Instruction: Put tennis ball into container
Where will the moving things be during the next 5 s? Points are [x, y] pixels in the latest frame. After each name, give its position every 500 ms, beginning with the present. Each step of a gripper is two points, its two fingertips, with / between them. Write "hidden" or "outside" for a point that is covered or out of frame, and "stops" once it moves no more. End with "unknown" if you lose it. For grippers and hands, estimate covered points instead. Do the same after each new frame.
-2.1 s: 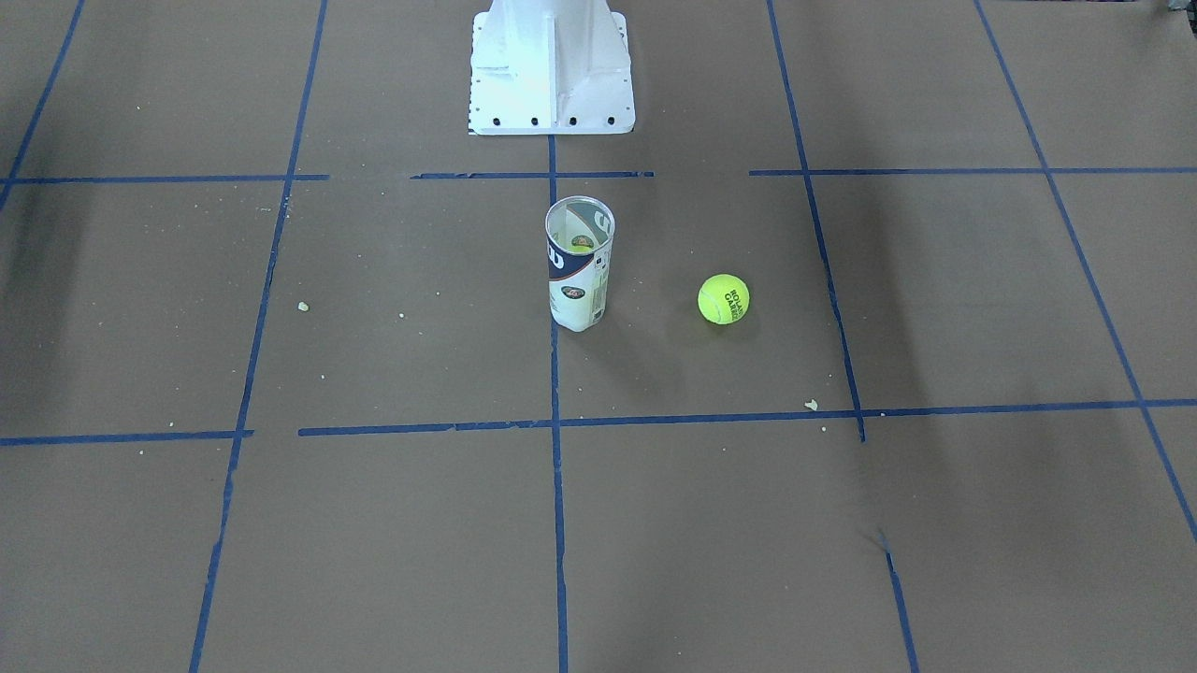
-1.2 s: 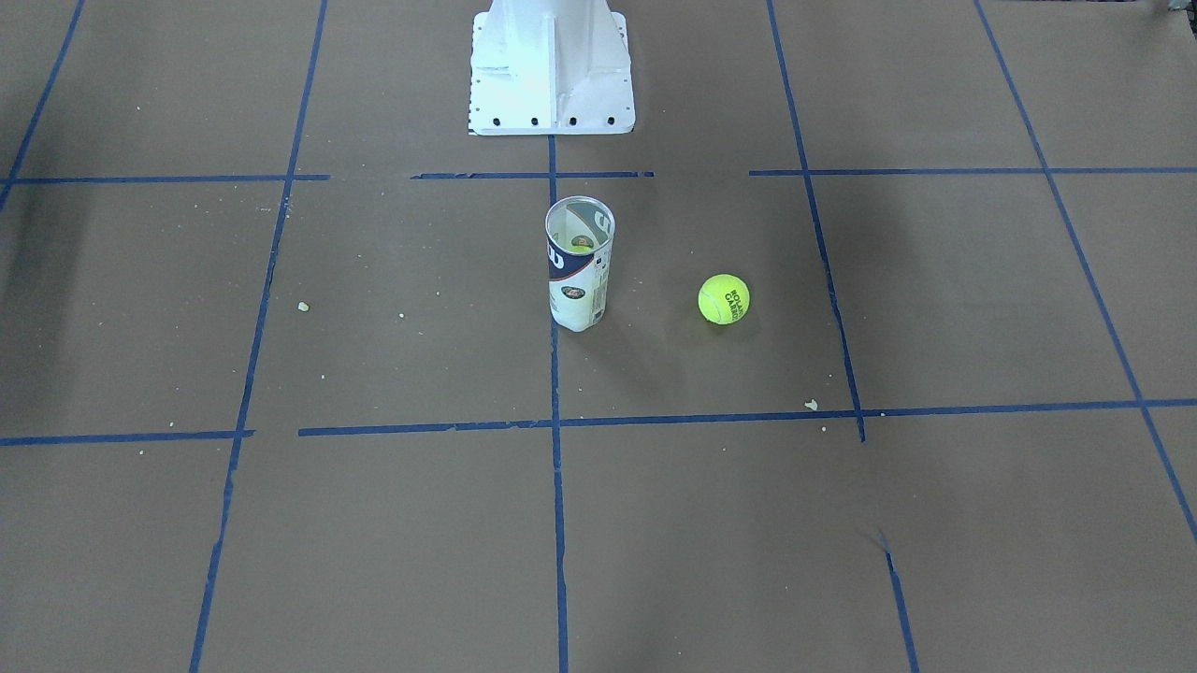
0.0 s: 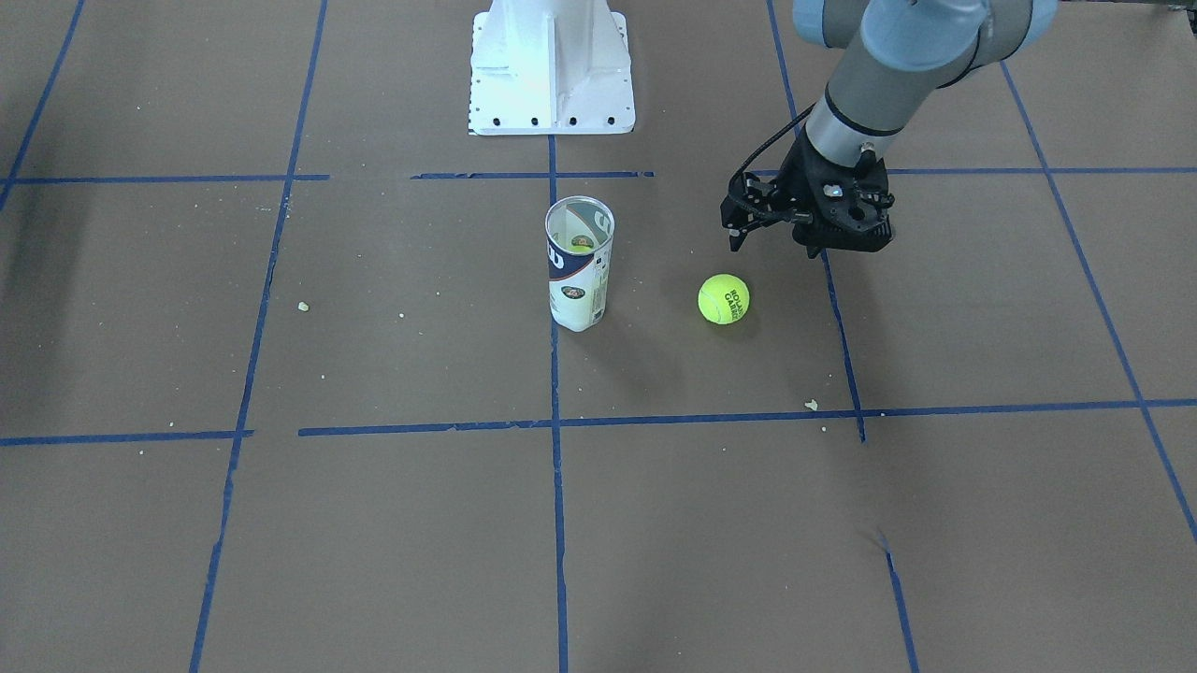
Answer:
yellow tennis ball: [724, 299] [724, 299] [724, 299] [724, 299] [724, 299] [724, 299] [723, 300] [724, 300] [749, 288] [707, 244] [640, 189]
robot's left gripper: [808, 255]/[738, 248] [769, 284]/[706, 280] [750, 279]/[690, 277] [754, 284]/[694, 284] [755, 292]/[696, 293] [755, 302]/[695, 302] [753, 304]/[693, 304] [748, 309]/[700, 309] [785, 287]/[736, 288] [793, 204]/[735, 207] [654, 182]/[595, 190]

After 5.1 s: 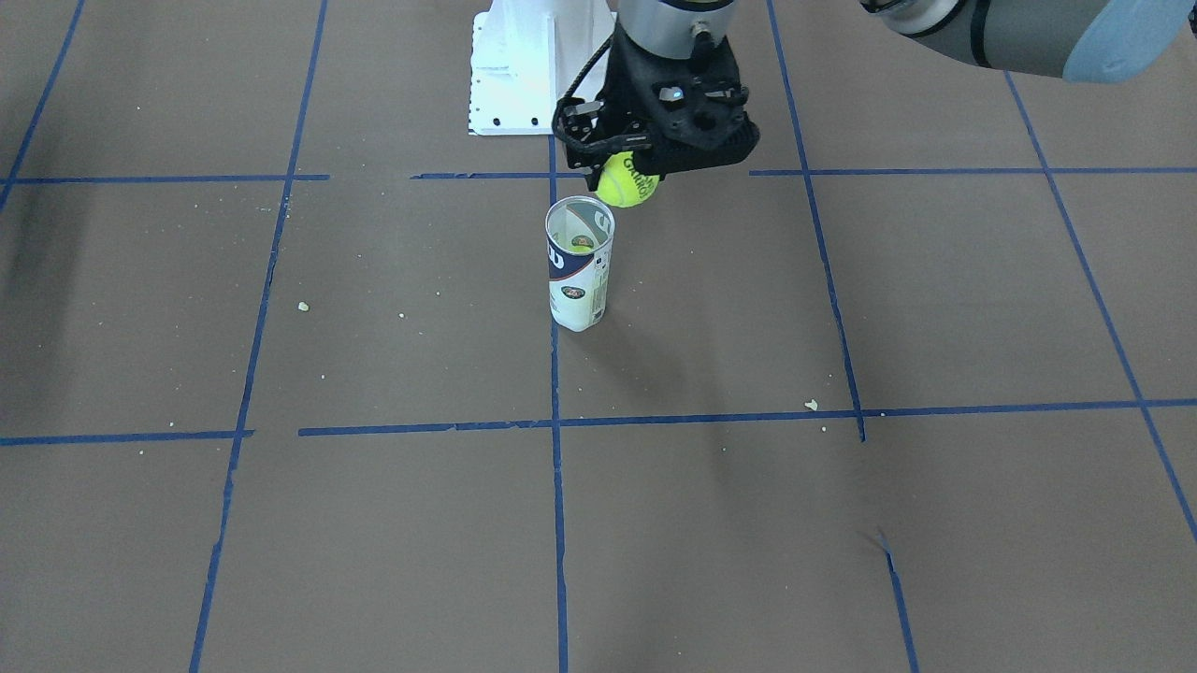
yellow tennis ball: [627, 178] [611, 197] [594, 216] [578, 235] stops
robot's left gripper: [631, 185]/[572, 194] [600, 204]/[544, 212] [608, 208]/[554, 217] [625, 193]/[546, 201] [703, 209]/[622, 209] [964, 286]/[876, 282] outside/[1144, 258] outside outside outside outside

